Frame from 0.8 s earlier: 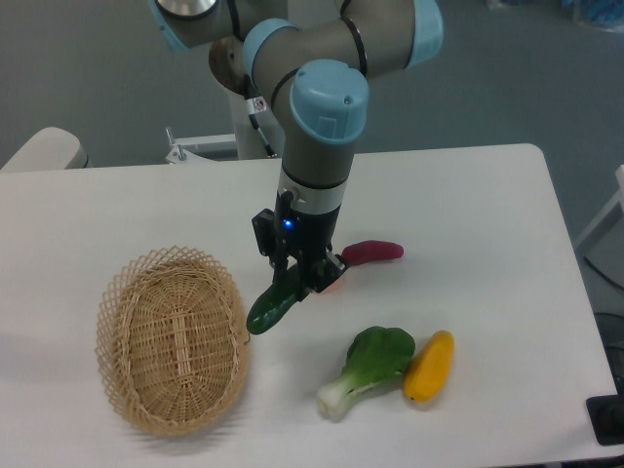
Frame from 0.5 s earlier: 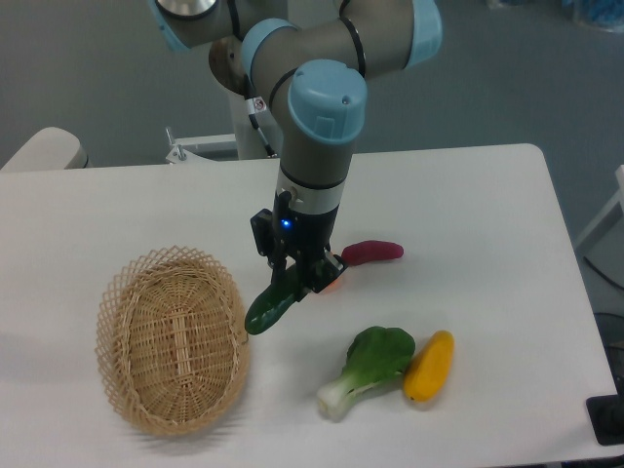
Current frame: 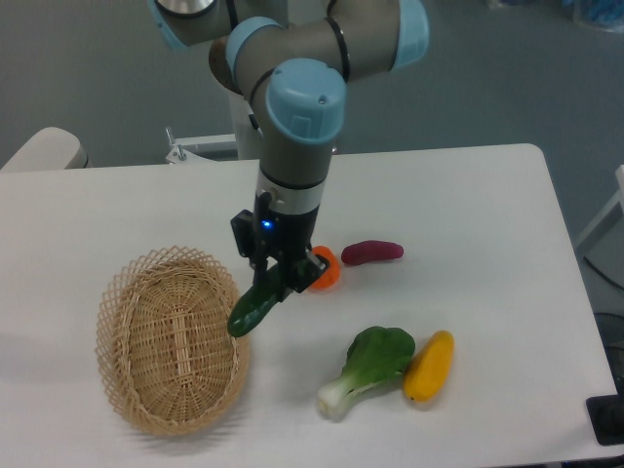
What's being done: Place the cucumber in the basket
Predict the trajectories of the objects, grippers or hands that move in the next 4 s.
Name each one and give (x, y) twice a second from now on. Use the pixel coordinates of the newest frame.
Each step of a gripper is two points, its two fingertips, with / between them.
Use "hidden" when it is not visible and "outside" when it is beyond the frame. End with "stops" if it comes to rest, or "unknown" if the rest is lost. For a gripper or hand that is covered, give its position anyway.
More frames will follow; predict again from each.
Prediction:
dark green cucumber: (267, 290) (223, 293) (184, 303) (170, 322) (166, 330) (169, 336) stops
gripper: (276, 293)/(267, 287) (226, 293)/(217, 288) (194, 296)/(184, 291) (176, 321)/(166, 318) (170, 324)/(160, 321) (200, 337)/(147, 323) (253, 339)/(198, 318) (367, 294)/(318, 261) (428, 272)/(385, 233)

